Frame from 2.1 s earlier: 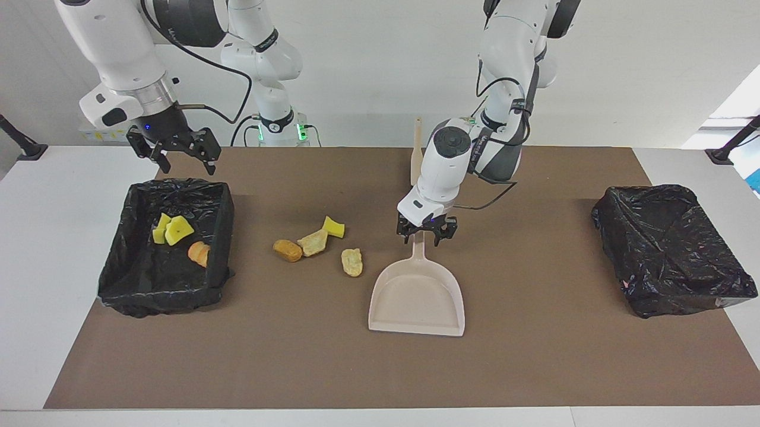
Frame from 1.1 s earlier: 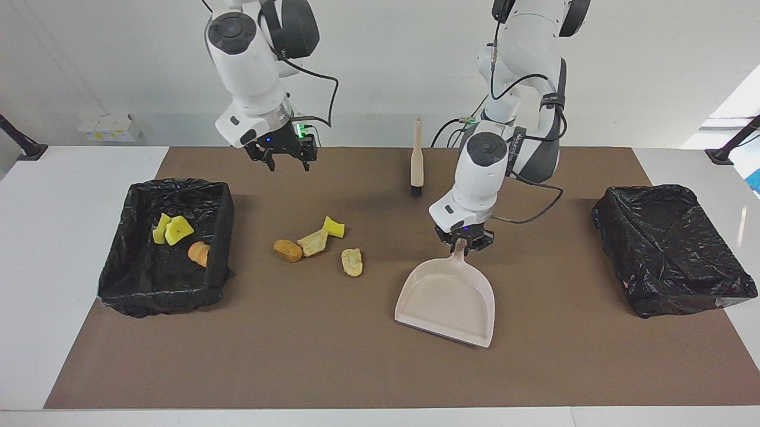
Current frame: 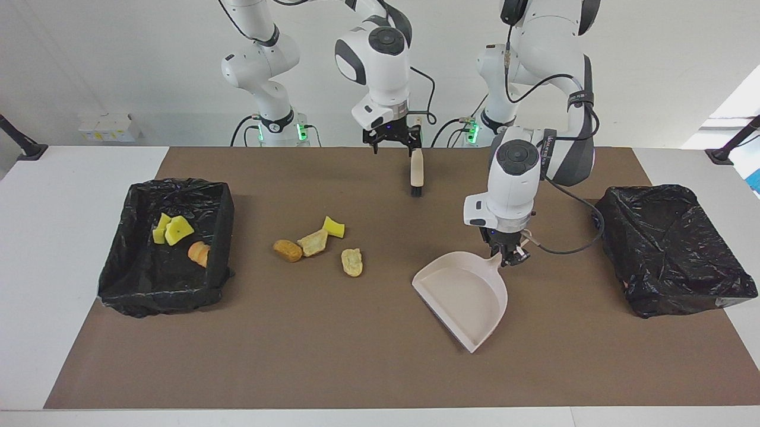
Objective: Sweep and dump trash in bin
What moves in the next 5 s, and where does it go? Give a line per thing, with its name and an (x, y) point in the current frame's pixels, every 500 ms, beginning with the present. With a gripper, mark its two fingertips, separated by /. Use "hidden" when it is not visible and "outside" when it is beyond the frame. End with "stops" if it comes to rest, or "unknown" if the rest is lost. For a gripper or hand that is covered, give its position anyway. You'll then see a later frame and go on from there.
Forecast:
pale pink dustpan: (467, 294) (468, 275) (459, 266) (449, 258) (438, 249) (436, 247) (433, 245) (430, 244) (427, 237) (424, 228) (427, 228)
beige hand brush with black bristles: (417, 160) (417, 160) (417, 160) (409, 166) (395, 175) (348, 188) (247, 230) (271, 233) (302, 233) (345, 227) (382, 218)
yellow sponge piece: (334, 227) (334, 227) (334, 227) (334, 227) (334, 227) (334, 227) (334, 227) (334, 227) (337, 224) (361, 215) (393, 208)
brown oval nugget: (287, 250) (287, 250) (287, 250) (287, 250) (287, 250) (287, 250) (287, 250) (295, 253) (315, 257) (355, 256) (391, 251)
croissant piece: (312, 242) (312, 242) (312, 242) (312, 242) (312, 242) (312, 242) (312, 242) (318, 243) (332, 242) (366, 237) (406, 233)
croissant piece: (351, 262) (351, 262) (351, 262) (351, 262) (351, 262) (351, 262) (351, 262) (351, 262) (353, 263) (373, 263) (398, 263)
robot's left gripper: (499, 250)/(507, 258) (502, 243)/(507, 252) (487, 236)/(492, 246) (478, 232)/(482, 241) (470, 227)/(473, 236) (467, 225)/(470, 235) (466, 225)/(469, 234) (462, 223)/(465, 232) (458, 214)/(460, 223) stops
robot's right gripper: (392, 141)/(421, 144) (401, 137)/(427, 137) (405, 141)/(428, 141) (416, 145)/(424, 146) (389, 154)/(396, 155) (322, 175)/(330, 177) (248, 202)/(257, 202) (278, 210)/(286, 210) (318, 207)/(326, 207) (351, 204)/(359, 204) (389, 193)/(397, 192)

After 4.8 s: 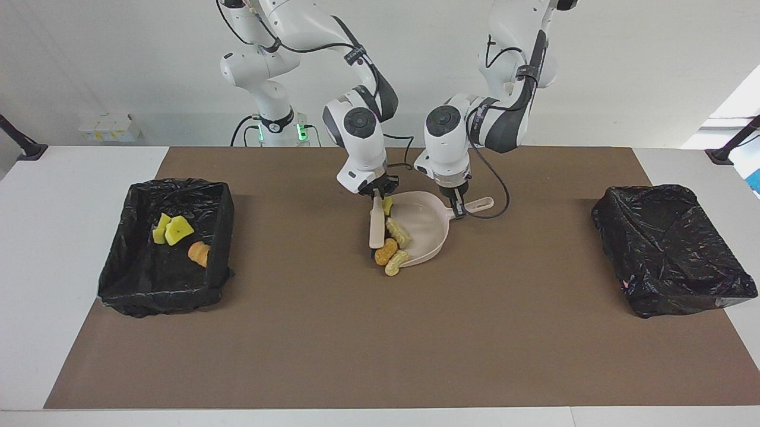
pale pink dustpan: (425, 227) (429, 230) (433, 231) (442, 236) (445, 237) (446, 238) (445, 238) (440, 234) (437, 231) (441, 234) (446, 237)
beige hand brush with black bristles: (378, 221) (388, 215) (383, 211) (344, 228) (363, 247) (375, 231) (364, 221) (375, 187) (386, 195) (374, 207) (375, 230)
yellow sponge piece: (386, 206) (402, 210) (414, 213) (423, 219) (425, 221) (426, 221) (425, 220) (420, 216) (416, 213) (426, 215) (432, 218)
brown oval nugget: (386, 251) (399, 251) (408, 254) (384, 235) (381, 216) (382, 217) (381, 217) (387, 216) (399, 220) (416, 229) (424, 233)
croissant piece: (398, 232) (418, 235) (434, 238) (446, 243) (449, 244) (450, 244) (449, 244) (443, 240) (436, 237) (444, 240) (451, 242)
croissant piece: (397, 262) (401, 264) (407, 267) (415, 279) (417, 282) (417, 282) (415, 282) (408, 280) (400, 279) stops
robot's left gripper: (456, 210)/(459, 218) (457, 211)/(460, 219) (467, 215)/(471, 223) (477, 217)/(481, 226) (479, 218)/(483, 226) (480, 218)/(484, 226) (480, 218)/(484, 226) (472, 214)/(476, 223) (465, 211)/(468, 220) (474, 214)/(478, 223) (482, 216)/(487, 225)
robot's right gripper: (373, 199)/(381, 198) (401, 190)/(409, 189) (375, 187)/(384, 187) (329, 203)/(338, 201) (342, 220)/(350, 218) (363, 201)/(371, 200) (350, 180)/(358, 180) (378, 163)/(386, 164) (401, 165)/(409, 165) (368, 177)/(376, 177) (361, 208)/(369, 206)

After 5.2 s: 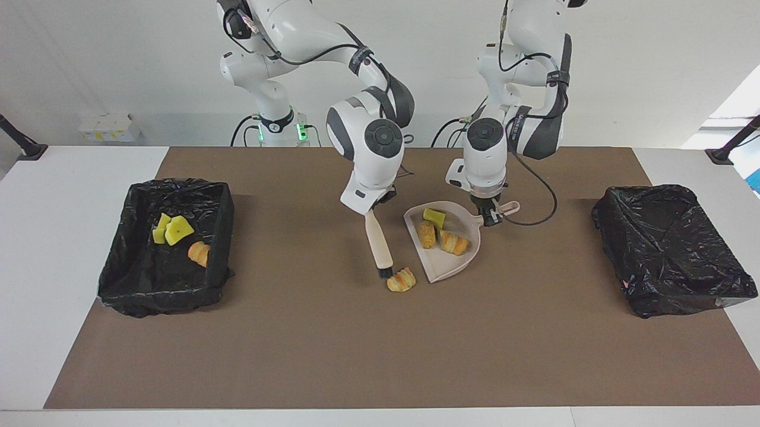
pale pink dustpan: (448, 237) (459, 242) (465, 244) (465, 245) (465, 246) (466, 246) (468, 246) (474, 247) (475, 246) (476, 246) (482, 248)
beige hand brush with black bristles: (376, 238) (387, 260) (425, 252) (435, 243) (411, 244) (401, 252) (421, 243) (427, 231) (440, 219) (440, 214) (418, 219)
yellow sponge piece: (433, 218) (443, 222) (450, 224) (452, 223) (452, 223) (453, 223) (455, 223) (460, 224) (462, 223) (463, 223) (468, 227)
brown oval nugget: (426, 234) (437, 239) (446, 241) (451, 240) (449, 241) (450, 240) (453, 240) (460, 238) (465, 233) (465, 234) (465, 240)
croissant piece: (454, 243) (464, 247) (472, 249) (474, 249) (474, 249) (474, 249) (476, 249) (482, 250) (483, 249) (484, 249) (491, 250)
croissant piece: (401, 280) (408, 277) (427, 269) (428, 266) (424, 268) (427, 265) (438, 256) (448, 253) (459, 242) (458, 244) (449, 256)
robot's left gripper: (486, 217)/(491, 225) (495, 219)/(501, 227) (499, 220)/(505, 228) (499, 220)/(505, 228) (499, 220)/(505, 228) (501, 220)/(506, 229) (501, 221)/(507, 229) (510, 224)/(515, 233) (511, 224)/(516, 233) (516, 226)/(521, 235) (521, 228)/(526, 236)
robot's right gripper: (362, 220)/(371, 219) (367, 238)/(375, 237) (409, 223)/(417, 220) (414, 211)/(422, 207) (379, 221)/(387, 218) (398, 223)/(406, 221) (416, 211)/(424, 209) (418, 202)/(426, 201) (437, 187)/(445, 186) (426, 184)/(434, 184) (409, 192)/(417, 192)

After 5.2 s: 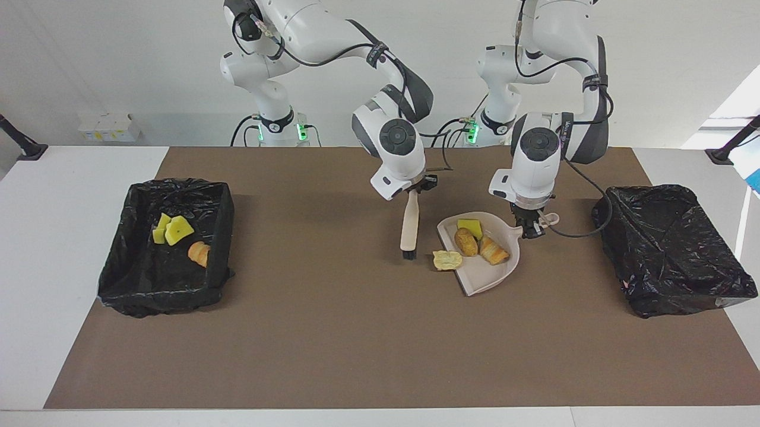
pale pink dustpan: (484, 249) (486, 249) (487, 250) (489, 251) (483, 249) (475, 245) (476, 242) stops
beige hand brush with black bristles: (411, 221) (416, 226) (432, 212) (438, 204) (422, 215) (412, 222) (417, 226) (445, 215) (444, 207) (427, 210) (429, 221)
yellow sponge piece: (469, 228) (470, 228) (472, 228) (473, 229) (468, 226) (462, 223) (463, 219) stops
brown oval nugget: (465, 242) (467, 242) (468, 243) (469, 244) (463, 241) (456, 237) (459, 234) (462, 226) stops
croissant piece: (493, 250) (494, 251) (495, 252) (496, 253) (490, 250) (482, 248) (484, 244) (485, 238) stops
croissant piece: (446, 260) (448, 260) (450, 260) (451, 262) (444, 259) (437, 256) (444, 255) (456, 247) (456, 243) (446, 246) (449, 243)
robot's left gripper: (521, 228)/(526, 236) (523, 228)/(529, 237) (523, 228)/(529, 237) (524, 229)/(529, 238) (516, 228)/(521, 237) (511, 226)/(516, 235) (513, 216)/(518, 225) stops
robot's right gripper: (405, 199)/(413, 199) (422, 195)/(430, 194) (441, 187)/(449, 185) (430, 178)/(439, 177) (406, 190)/(414, 190) (404, 198)/(412, 197) (416, 199)/(424, 198) (440, 184)/(448, 183) (424, 176)/(433, 174) (406, 198)/(414, 197) (433, 191)/(441, 189)

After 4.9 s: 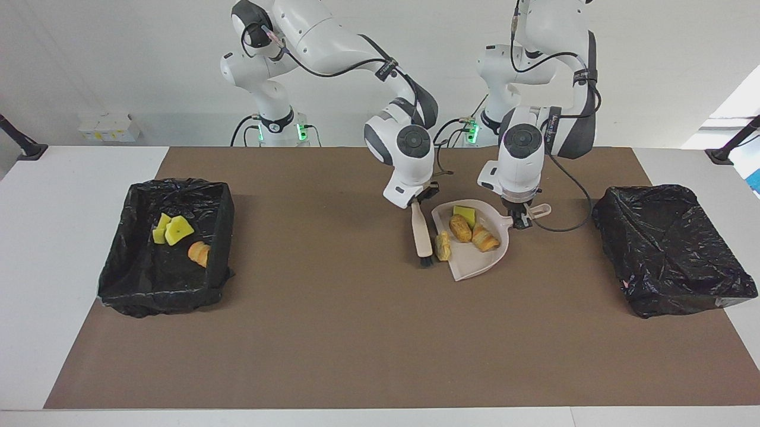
pale pink dustpan: (476, 236) (479, 236) (480, 238) (488, 242) (519, 243) (595, 231) (699, 206) (722, 203) (740, 198) (746, 192) (744, 188)
beige hand brush with black bristles: (419, 227) (455, 204) (446, 212) (427, 216) (422, 201) (427, 182) stops
yellow sponge piece: (464, 215) (471, 214) (470, 216) (473, 219) (500, 219) (571, 207) (673, 183) (696, 179) (707, 180) (711, 175) (684, 191)
brown oval nugget: (461, 228) (474, 222) (471, 224) (473, 230) (501, 230) (575, 218) (677, 193) (691, 194) (663, 209) (645, 215) (646, 216)
croissant piece: (484, 238) (489, 235) (490, 237) (497, 241) (527, 242) (607, 230) (717, 204) (732, 203) (705, 213) (669, 229) (669, 230)
croissant piece: (443, 247) (467, 234) (464, 237) (468, 244) (497, 245) (574, 233) (679, 209) (690, 211) (660, 231) (641, 235) (641, 235)
robot's left gripper: (512, 217)/(517, 226) (515, 218)/(519, 227) (518, 222)/(522, 231) (526, 226)/(531, 235) (581, 222)/(588, 231) (676, 199)/(686, 207) outside outside outside outside outside
robot's right gripper: (422, 198)/(430, 196) (446, 183)/(453, 181) (430, 195)/(438, 194) (413, 191)/(421, 191) (417, 165)/(425, 165) (420, 160)/(428, 160) (410, 163)/(427, 163) (389, 166)/(420, 165) (327, 186)/(362, 178) (252, 204)/(292, 195) (190, 207)/(236, 204)

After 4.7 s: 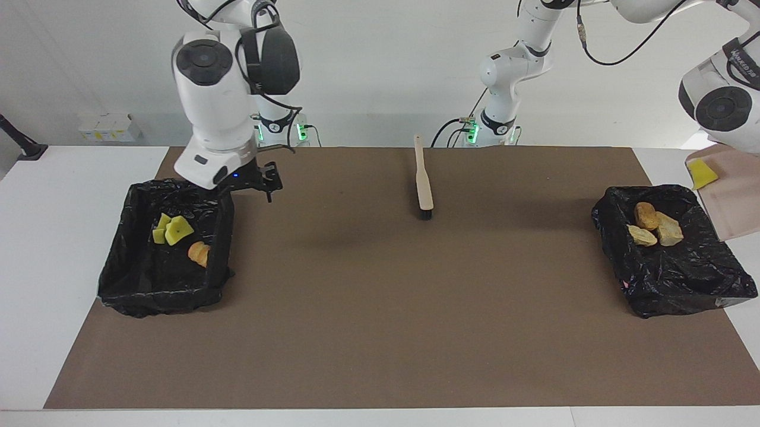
pale pink dustpan: (741, 190) (746, 187) (694, 209) (617, 235) (573, 247) (496, 270) (482, 287) (462, 295) (435, 291) (426, 294) (424, 297)
yellow sponge piece: (702, 173) (670, 205) stops
robot's left gripper: outside outside (729, 178)/(737, 189) (660, 196)/(671, 205) (598, 208)/(610, 215) (504, 224)/(516, 228) (461, 247)/(473, 247) (445, 253)/(457, 252) (422, 249)/(433, 250) (416, 253)/(428, 253) (415, 251)/(447, 252)
robot's right gripper: (212, 208)/(256, 202) (178, 202)/(224, 200) (163, 186)/(210, 186) (164, 168)/(207, 170) (168, 159)/(210, 161) stops

